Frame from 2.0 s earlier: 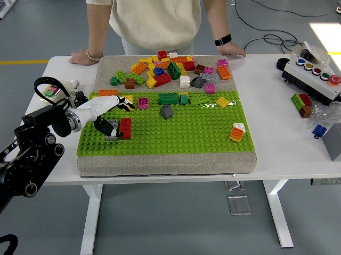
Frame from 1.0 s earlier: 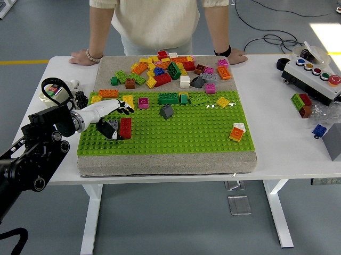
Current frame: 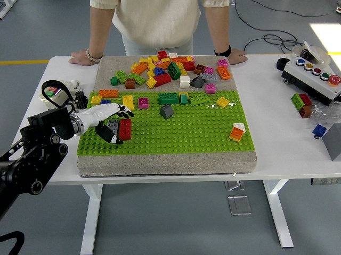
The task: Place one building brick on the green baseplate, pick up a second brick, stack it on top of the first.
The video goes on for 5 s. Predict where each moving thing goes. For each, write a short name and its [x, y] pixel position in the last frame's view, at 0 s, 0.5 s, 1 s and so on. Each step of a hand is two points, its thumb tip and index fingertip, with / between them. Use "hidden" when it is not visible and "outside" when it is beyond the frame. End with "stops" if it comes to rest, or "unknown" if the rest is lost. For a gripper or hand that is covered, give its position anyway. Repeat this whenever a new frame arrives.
robot hand: [123, 142]/[134, 116] [124, 137]/[135, 110] [122, 137]/[133, 109] [117, 144]/[128, 117] [117, 149]/[125, 126] [118, 149]/[125, 127] [120, 148]/[126, 126] [123, 152]/[129, 130] [123, 154]/[128, 133] stops

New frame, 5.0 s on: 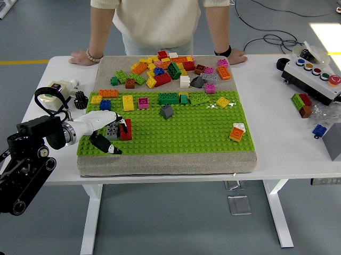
robot hand: [122, 152]/[127, 132] [126, 142]/[128, 122] [136, 139]/[130, 122] [135, 138]/[127, 124] [135, 139]/[126, 127] [136, 139]/[127, 127] [136, 139]/[127, 127] [136, 139]/[127, 127] [134, 140]/[126, 127] [131, 140]/[123, 127] [130, 140]/[121, 128]

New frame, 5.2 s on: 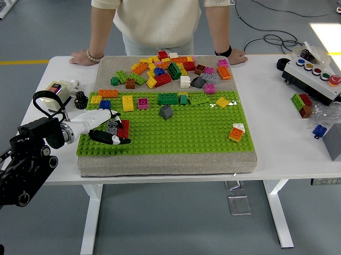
yellow curved brick: [128, 103] [128, 103] [128, 103] [128, 103] [128, 103] [143, 116] [149, 123] [150, 125] [150, 125] [150, 125] [131, 117]
robot hand: [131, 141]/[122, 128] [132, 133]/[123, 120] [134, 126]/[126, 111] [137, 122]/[129, 105] [140, 117]/[134, 95] [137, 116]/[132, 91] [138, 122]/[135, 94] [137, 128]/[137, 97] [136, 132]/[139, 100] [136, 134]/[142, 104] [135, 132]/[142, 105]
human hand on the left: [71, 54]/[69, 61] [71, 54]/[69, 61] [72, 54]/[69, 61] [72, 54]/[69, 61] [135, 87]/[117, 92] [150, 108]/[135, 112] [150, 114]/[142, 122] [148, 115]/[144, 125] [128, 116]/[115, 121] [145, 104]/[139, 112] [130, 112]/[123, 120]

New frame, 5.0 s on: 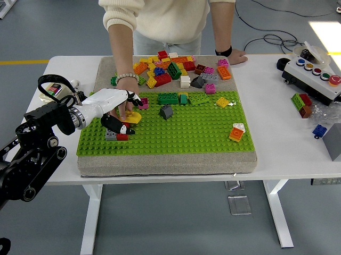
yellow curved brick: [131, 117] [117, 125] [151, 124] stops
robot hand: [135, 132]/[142, 105] [134, 129]/[141, 100] [133, 130]/[140, 101] [134, 131]/[142, 101] [138, 129]/[147, 99] [141, 125]/[149, 95] [142, 117]/[148, 99] [143, 122]/[150, 102] [146, 131]/[153, 105] [149, 133]/[155, 108] [150, 135]/[156, 110]
human hand on the left: [130, 112]/[123, 120] [115, 117]/[105, 131] [141, 108]/[140, 116] [103, 60]/[97, 64] [74, 60]/[65, 56] [74, 64]/[64, 58] stops

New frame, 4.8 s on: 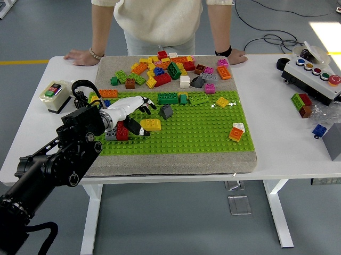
robot hand: [150, 134]/[156, 109] [150, 135]/[156, 112] [150, 135]/[155, 115] [150, 133]/[154, 116] [149, 131]/[152, 118] [148, 129]/[152, 117] [150, 129]/[153, 117] stops

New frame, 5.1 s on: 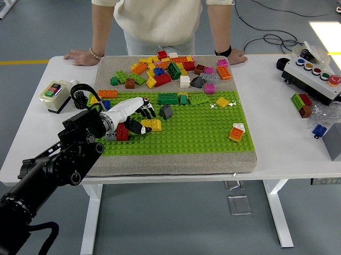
dark gray sloped brick: [166, 112] [166, 112] [166, 112] [166, 112] [166, 112] [166, 112] [173, 113] [185, 115] stops
robot hand: [152, 129]/[155, 117] [152, 129]/[155, 117] [157, 132]/[159, 114] [160, 133]/[165, 108] [161, 132]/[168, 102] [157, 132]/[165, 106] [153, 131]/[161, 111] [152, 130]/[159, 113] [150, 131]/[157, 114] stops
human hand on the left: [74, 64]/[64, 58] [74, 64]/[64, 58] [74, 64]/[64, 58] [74, 64]/[64, 58] [74, 64]/[64, 58] [118, 72]/[109, 75] [189, 89]/[181, 104] [184, 78]/[178, 92] [142, 55]/[140, 65] [91, 54]/[89, 62] [71, 54]/[69, 61]

